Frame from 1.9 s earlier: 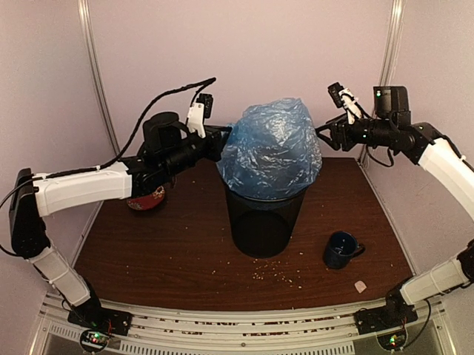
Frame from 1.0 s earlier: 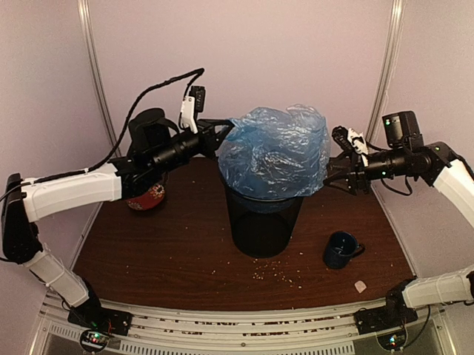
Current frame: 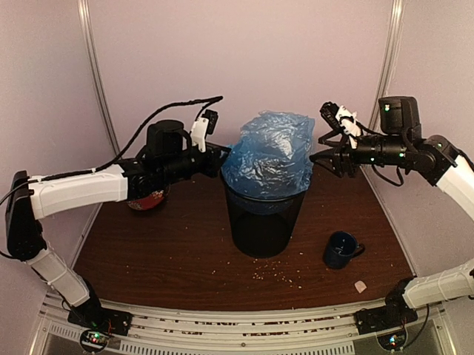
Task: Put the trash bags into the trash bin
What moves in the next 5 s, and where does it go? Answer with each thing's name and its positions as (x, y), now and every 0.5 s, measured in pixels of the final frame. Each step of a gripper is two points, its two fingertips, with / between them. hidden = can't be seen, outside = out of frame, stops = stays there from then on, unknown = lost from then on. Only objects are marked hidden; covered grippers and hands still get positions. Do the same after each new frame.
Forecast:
blue plastic trash bag: (270, 159) (280, 158) (277, 157) (274, 159) (273, 166) (275, 163) (271, 165) (268, 185) (265, 187) (266, 190) (266, 195)
robot's left gripper: (232, 152)/(232, 152) (256, 153)/(256, 153) (237, 137)/(237, 137) (223, 149)/(223, 149) (231, 165)/(231, 165) (238, 145)/(238, 145) (216, 153)/(216, 153) (207, 208)/(207, 208) (208, 202)/(208, 202) (186, 190)/(201, 196) (172, 190)/(189, 203)
robot's right gripper: (311, 158)/(320, 141) (318, 154)/(327, 137) (326, 112)/(340, 95) (286, 111)/(299, 97) (280, 124)/(293, 111) (294, 129)/(301, 123) (316, 140)/(316, 140) (322, 203)/(322, 203) (318, 204)/(318, 204) (328, 205)/(334, 194) (343, 213)/(350, 194)

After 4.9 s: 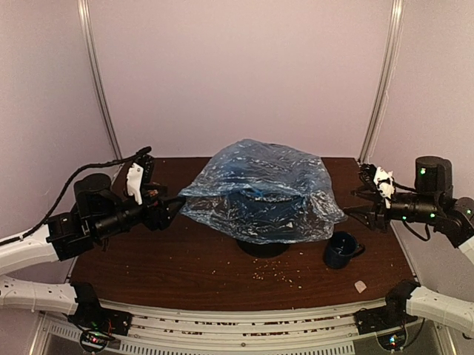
blue plastic trash bag: (265, 195) (268, 195) (270, 195) (270, 195) (270, 195) (270, 195) (265, 189) (265, 181) (270, 175) stops
black mesh trash bin: (267, 200) (267, 200) (267, 200) (267, 200) (267, 200) (267, 200) (267, 200) (267, 200) (268, 200) (271, 193) (272, 189)
robot's left gripper: (168, 189)/(185, 200) (190, 199)/(208, 226) (196, 198)/(214, 222) (192, 192)/(210, 216) (193, 185)/(210, 205) (197, 187)/(208, 200) (203, 173)/(203, 173) (216, 149)/(216, 149) (226, 136)/(226, 136) (233, 148)/(233, 148) (241, 164)/(241, 164)
robot's right gripper: (344, 210)/(351, 193) (355, 222)/(360, 187) (344, 229)/(349, 197) (342, 227)/(345, 196) (333, 221)/(336, 195) (334, 222)/(337, 202) (318, 194)/(318, 194) (321, 167)/(321, 167) (320, 150)/(320, 150) (310, 159)/(310, 159) (306, 171)/(306, 171)

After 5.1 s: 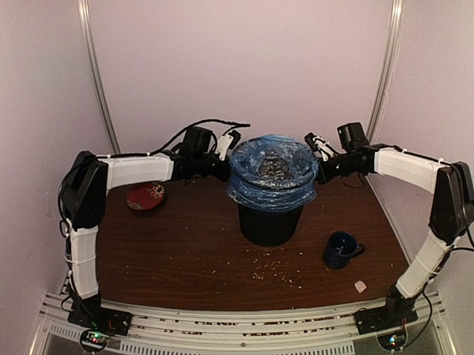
robot's left gripper: (241, 168)/(241, 168) (234, 176)/(234, 176) (228, 185)/(228, 185) (212, 189)/(215, 190) (201, 175)/(214, 178) (220, 179)/(230, 179) (238, 180)/(238, 180) (235, 197)/(235, 197) (227, 205)/(233, 205) (209, 192)/(220, 193) (229, 188)/(231, 188)
robot's right gripper: (305, 174)/(305, 174) (310, 179)/(310, 179) (313, 190)/(313, 190) (316, 196)/(316, 196) (326, 193)/(333, 191) (320, 166)/(329, 164) (312, 178)/(312, 178) (314, 193)/(314, 193) (327, 177)/(331, 177) (322, 181)/(327, 177) (312, 184)/(312, 184)

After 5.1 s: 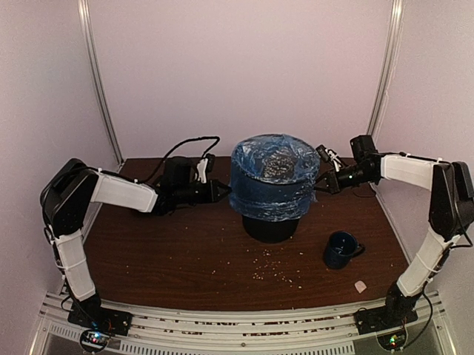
robot's left gripper: (230, 190)/(230, 190) (232, 194)/(232, 194) (211, 186)/(226, 186) (191, 192)/(208, 193) (189, 207)/(205, 209) (193, 212)/(209, 214) (197, 211)/(212, 213) (201, 213)/(214, 214) (189, 188)/(202, 189) (208, 155)/(221, 151) (219, 202)/(232, 197)
robot's right gripper: (311, 187)/(311, 187) (312, 203)/(312, 203) (329, 162)/(341, 158) (282, 123)/(285, 122) (265, 158)/(265, 158) (268, 183)/(268, 183) (271, 191)/(271, 191) (272, 204)/(272, 204) (272, 212)/(272, 212) stops

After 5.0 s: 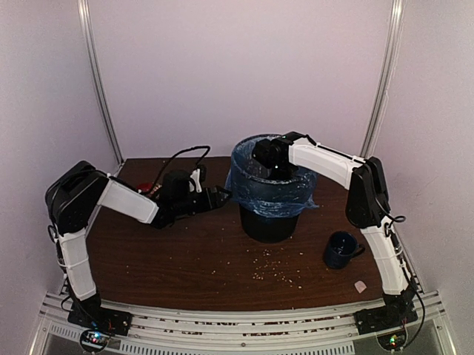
robot's left gripper: (219, 199)/(231, 195) (222, 213)/(235, 208) (216, 219)/(229, 214) (208, 197)/(221, 193) (187, 144)/(205, 141) (184, 148)/(202, 145) (185, 146)/(203, 145) (182, 150)/(200, 149) (173, 150)/(193, 149) (167, 143)/(195, 146) (170, 173)/(189, 185)
robot's right gripper: (272, 213)/(272, 213) (272, 213)/(272, 213) (273, 226)/(273, 226) (270, 221)/(271, 220) (269, 209)/(269, 207) (268, 189)/(268, 186) (259, 181)/(260, 177) (256, 159)/(258, 155) (238, 124)/(243, 120) (297, 117)/(305, 115) (331, 173)/(338, 167)

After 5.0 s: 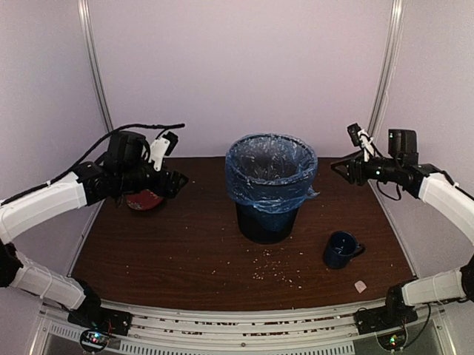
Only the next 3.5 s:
robot's left gripper: (168, 169)/(188, 180) (207, 198)/(219, 225) (238, 204)/(247, 228) (254, 211)/(264, 232) (249, 221)/(258, 241) (227, 208)/(240, 229) (179, 159)/(207, 180) (120, 156)/(151, 164)
robot's right gripper: (331, 166)/(339, 161) (318, 211)/(323, 193) (298, 218)/(302, 198) (291, 226)/(295, 207) (291, 239)/(293, 221) (304, 239)/(307, 220) (325, 186)/(339, 168) (349, 135)/(377, 139)

